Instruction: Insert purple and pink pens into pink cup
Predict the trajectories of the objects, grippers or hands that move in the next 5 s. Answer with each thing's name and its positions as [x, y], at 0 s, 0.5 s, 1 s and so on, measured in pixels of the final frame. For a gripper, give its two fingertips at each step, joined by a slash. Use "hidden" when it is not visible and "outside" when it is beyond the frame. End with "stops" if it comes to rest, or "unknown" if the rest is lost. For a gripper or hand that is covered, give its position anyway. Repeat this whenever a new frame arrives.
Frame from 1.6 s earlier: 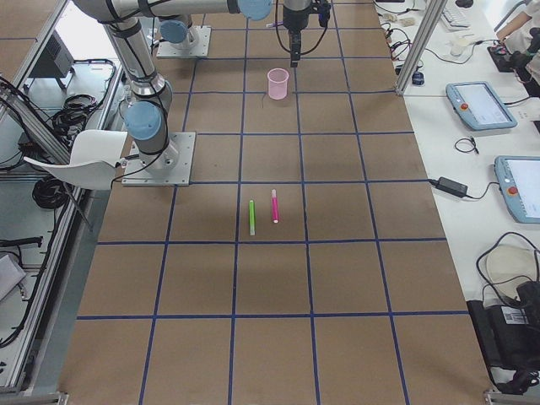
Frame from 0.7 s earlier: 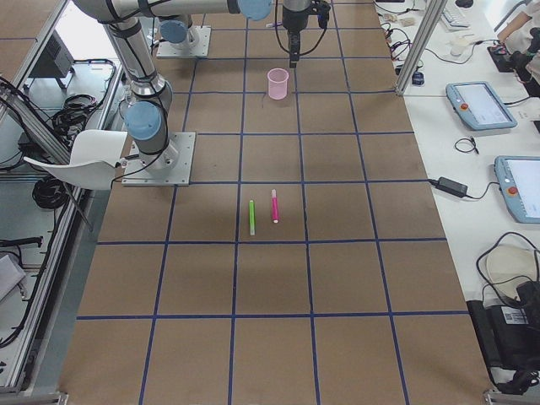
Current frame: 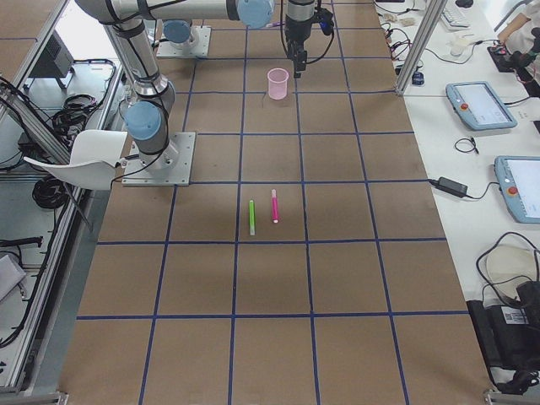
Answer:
pink pen: [274, 206] [274, 206] [274, 206] [274, 206] [274, 206] [274, 206] [274, 206] hidden hidden hidden [296, 169]
left gripper: outside outside [292, 4]/[291, 2] [292, 9]/[289, 4] [291, 17]/[286, 10] [291, 21]/[285, 14] [290, 23]/[285, 17] [289, 24]/[285, 19] [288, 24]/[285, 20] [287, 24]/[285, 20] [291, 16]/[289, 14]
right gripper: [297, 78]/[302, 70] [301, 125]/[294, 116] [305, 172]/[285, 162] [300, 199]/[277, 191] [287, 207]/[270, 204] [281, 212]/[267, 211] [280, 214]/[267, 213] [279, 213]/[269, 213] [279, 211]/[272, 211] [279, 209]/[275, 209] [296, 179]/[291, 179]

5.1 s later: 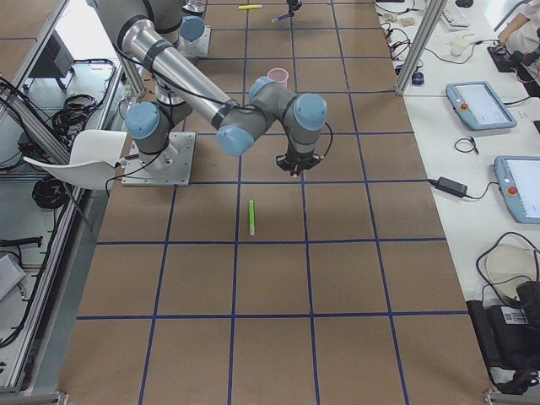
pink pen: [296, 169] [293, 128] [291, 87] [287, 76] [282, 72] [278, 73] [276, 82] stops
purple pen: [282, 17] hidden hidden hidden hidden [304, 6] [305, 14] [297, 34] [289, 53] [284, 65] [283, 68]
left gripper: [291, 15]/[289, 13] outside outside outside outside outside [313, 10]/[312, 7] [304, 29]/[303, 26] [295, 48]/[294, 46] [291, 60]/[289, 57] [290, 62]/[288, 60]
right gripper: [299, 174]/[294, 174] [296, 131]/[291, 131] [293, 89]/[288, 89] [289, 76]/[284, 76] [285, 72]/[280, 72] [287, 70]/[276, 69] [297, 74]/[277, 71] [296, 75]/[283, 70] [294, 75]/[289, 68] [294, 77]/[293, 68] [296, 78]/[295, 69]

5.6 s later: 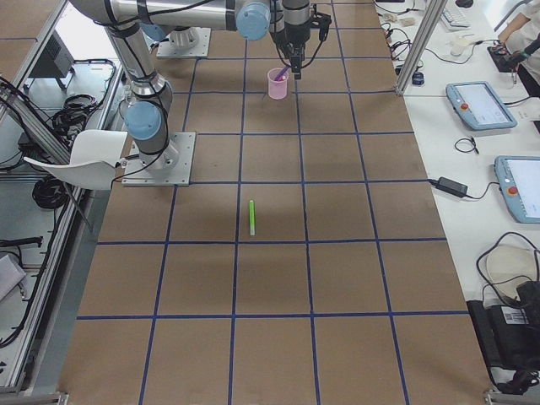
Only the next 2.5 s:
left gripper: [289, 66]/[287, 63] [293, 59]/[288, 54] [296, 51]/[293, 45] outside outside outside

